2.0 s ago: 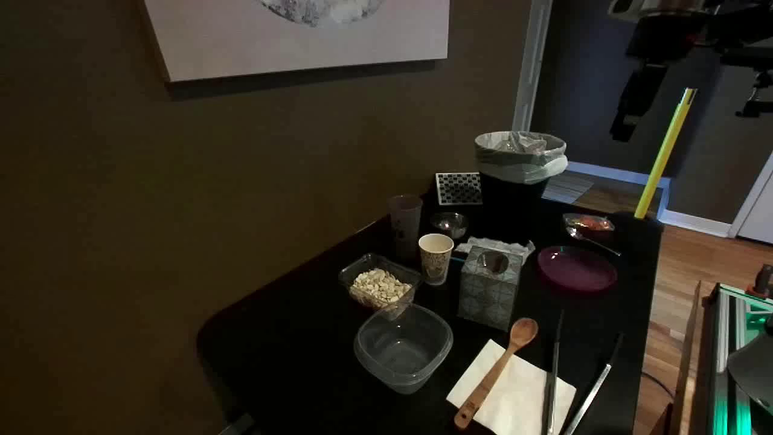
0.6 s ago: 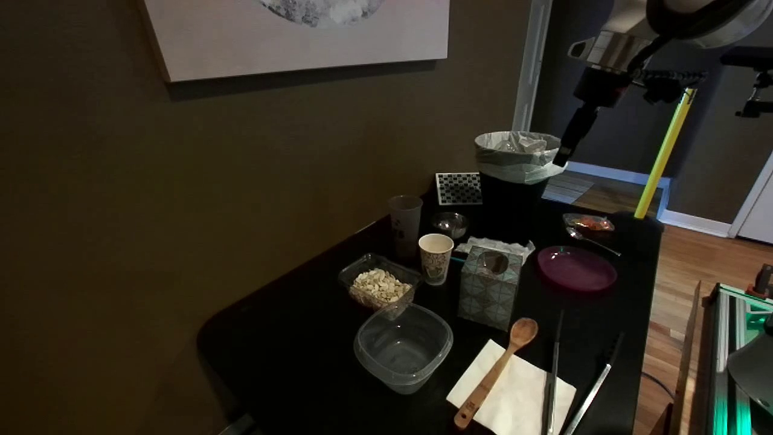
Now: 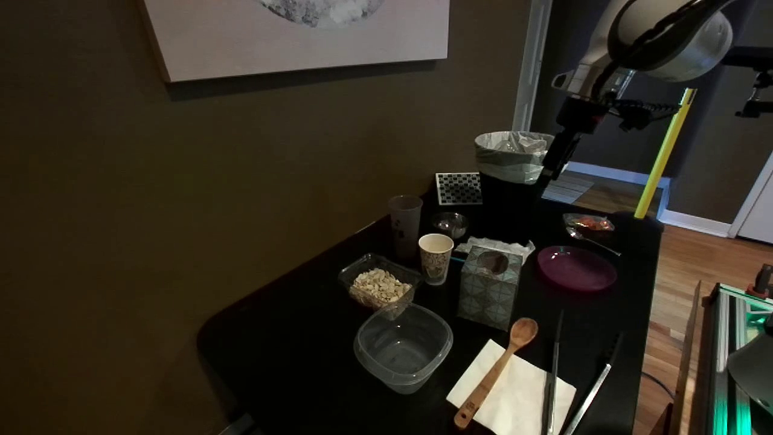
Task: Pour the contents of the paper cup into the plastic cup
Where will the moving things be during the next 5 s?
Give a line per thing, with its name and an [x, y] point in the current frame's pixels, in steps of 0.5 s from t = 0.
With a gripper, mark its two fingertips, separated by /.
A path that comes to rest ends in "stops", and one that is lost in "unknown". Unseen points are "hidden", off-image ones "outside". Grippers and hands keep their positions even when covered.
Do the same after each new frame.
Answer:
patterned white paper cup: [435, 259] [435, 259] [435, 259] [435, 259] [435, 259] [435, 253] [437, 245] [444, 223] [461, 188] [463, 167] [455, 159]
gripper: [550, 179]/[541, 187] [516, 202]/[507, 211] [489, 212]/[478, 223] [465, 224]/[453, 236] [454, 227]/[442, 239] [445, 241]/[439, 246] [443, 243]/[443, 243] [447, 212]/[447, 213] [474, 172]/[473, 173] [464, 154]/[463, 155] [461, 155]/[461, 155]

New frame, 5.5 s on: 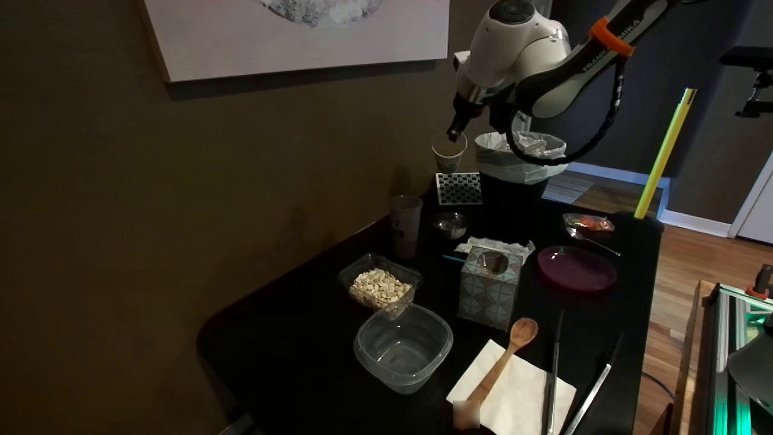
patterned white paper cup: [448, 152] [439, 158] [424, 167] [415, 166] [412, 163] [410, 161] [410, 160] [410, 159] [409, 156] stops
gripper: [453, 138]/[452, 139] [441, 143]/[441, 144] [427, 152]/[427, 153] [417, 153]/[417, 154] [410, 150]/[409, 151] [411, 147]/[411, 149] [411, 145]/[410, 146] [412, 145]/[411, 146] [412, 142]/[411, 143] stops

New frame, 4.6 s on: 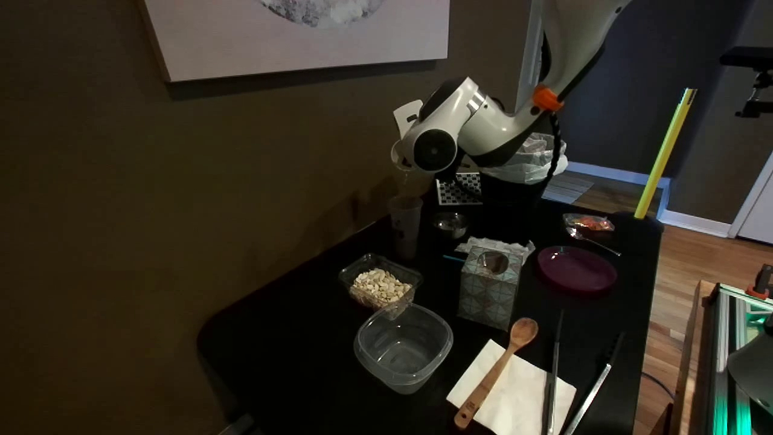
patterned white paper cup: [409, 153] [409, 151] [409, 147] [409, 143] [409, 139] [410, 137] [413, 136] [416, 136] [423, 138] [433, 156] [439, 186]
gripper: [411, 139]/[410, 140] [411, 136]/[411, 137] [411, 132]/[410, 134] [411, 127]/[410, 129] [409, 124]/[409, 125] [410, 122]/[409, 123] [410, 121]/[410, 122] [418, 125]/[417, 127] [427, 120]/[426, 121] [440, 146]/[440, 147] [442, 173]/[442, 174]

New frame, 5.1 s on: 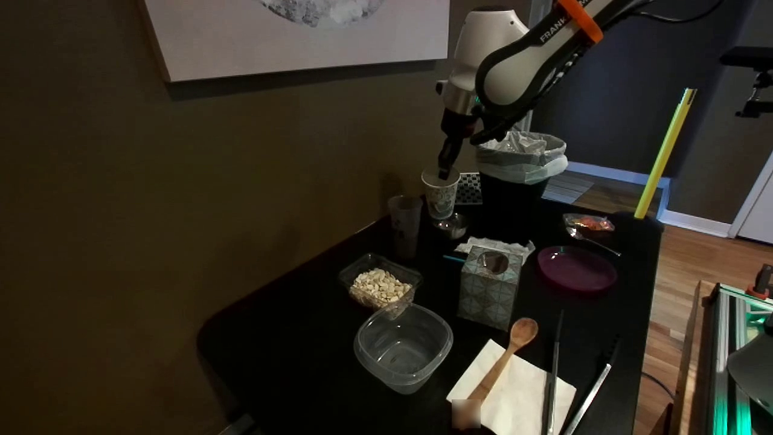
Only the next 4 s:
patterned white paper cup: [441, 193] [447, 204] [454, 215] [457, 230] [458, 245] [458, 252] stops
gripper: [443, 177]/[443, 178] [456, 193]/[456, 194] [460, 201]/[460, 201] [461, 218]/[460, 219] [463, 232]/[463, 233] [464, 240]/[463, 241] [466, 239]/[462, 243] [462, 214]/[451, 225] [468, 192]/[454, 204]

